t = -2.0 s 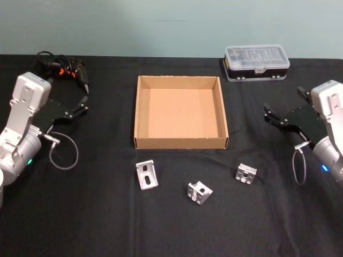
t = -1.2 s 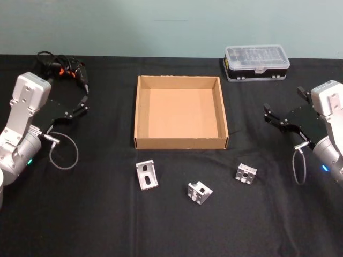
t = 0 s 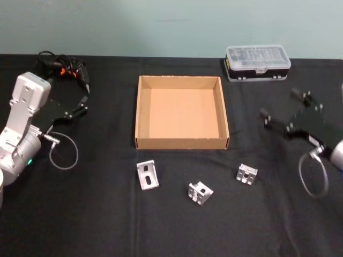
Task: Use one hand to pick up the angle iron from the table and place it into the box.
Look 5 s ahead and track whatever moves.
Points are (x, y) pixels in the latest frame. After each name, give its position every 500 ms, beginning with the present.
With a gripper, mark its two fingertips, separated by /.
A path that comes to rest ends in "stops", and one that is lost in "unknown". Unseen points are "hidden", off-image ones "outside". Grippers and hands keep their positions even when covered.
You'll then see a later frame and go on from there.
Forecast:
small silver angle bracket: (247, 174) (247, 174) (247, 174) (246, 174) (246, 174) (245, 174) (245, 172) (244, 160) (233, 110) (203, 80) (182, 83)
robot's right gripper: (263, 115)/(291, 95) (259, 189)/(273, 155) (249, 189)/(266, 160) (237, 188)/(254, 162) (235, 189)/(252, 163) (238, 183)/(248, 168) (243, 178)/(246, 174) (243, 163)/(245, 160) (230, 108)/(233, 105) (196, 78)/(199, 76) (178, 86)/(181, 84)

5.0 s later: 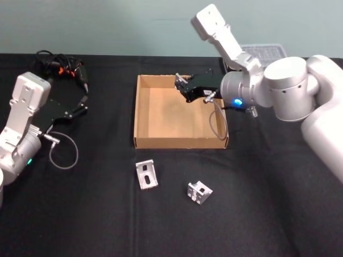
small silver angle bracket: (182, 83) (176, 93) (179, 107) stops
robot's right gripper: (178, 86)/(181, 84) (173, 96)/(176, 93) (169, 98)/(178, 90) (164, 102)/(183, 86) (170, 91)/(193, 71) (194, 142)/(210, 113) (208, 195)/(216, 157) (200, 211)/(205, 173) (196, 211)/(205, 176) (195, 211)/(203, 178) (196, 204)/(201, 184)

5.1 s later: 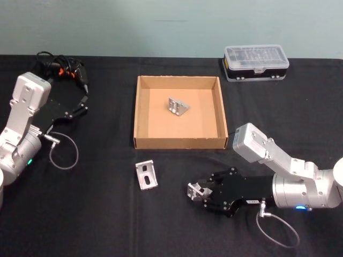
small silver angle bracket: (199, 192) (198, 191) (196, 180) (191, 119) (205, 94) (204, 98) (210, 119) (211, 125) (211, 125) hidden (211, 125)
robot's right gripper: (197, 202)/(201, 186) (200, 196)/(201, 191) (198, 183)/(199, 179) (195, 121)/(197, 117) (207, 95)/(209, 93) (204, 100)/(207, 98) (200, 102)/(209, 94) (195, 106)/(214, 90) (181, 110)/(200, 88) (160, 151)/(171, 121) (151, 175)/(158, 143)

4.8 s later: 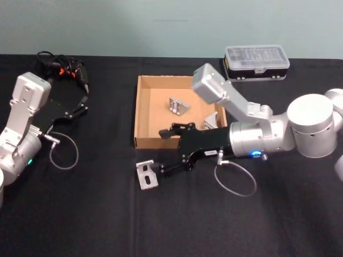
slotted silver angle bracket: (147, 175) (147, 175) (147, 175) (147, 175) (147, 175) (146, 176) (145, 176) (144, 137) (162, 99) (167, 107) (168, 112)
robot's right gripper: (154, 168)/(162, 136) (147, 179)/(154, 148) (144, 181)/(152, 151) (144, 181)/(152, 151) (145, 175)/(150, 156) (148, 167)/(149, 163) (149, 165)/(150, 162) (149, 126)/(151, 124) (169, 91)/(171, 88) (173, 98)/(175, 96) (171, 106)/(172, 104)

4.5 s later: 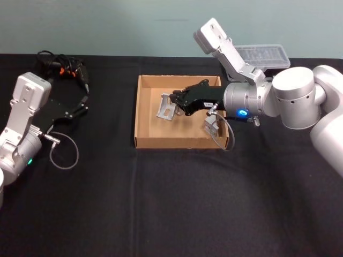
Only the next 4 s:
slotted silver angle bracket: (167, 107) (168, 112) (169, 118) (168, 121) stops
robot's right gripper: (173, 98)/(175, 96) (171, 106)/(172, 104) (171, 108)/(173, 106) (167, 112)/(174, 103) (163, 117)/(178, 98) (164, 94)/(184, 72) (206, 89)/(234, 70) (211, 94)/(240, 76) (211, 93)/(240, 75)

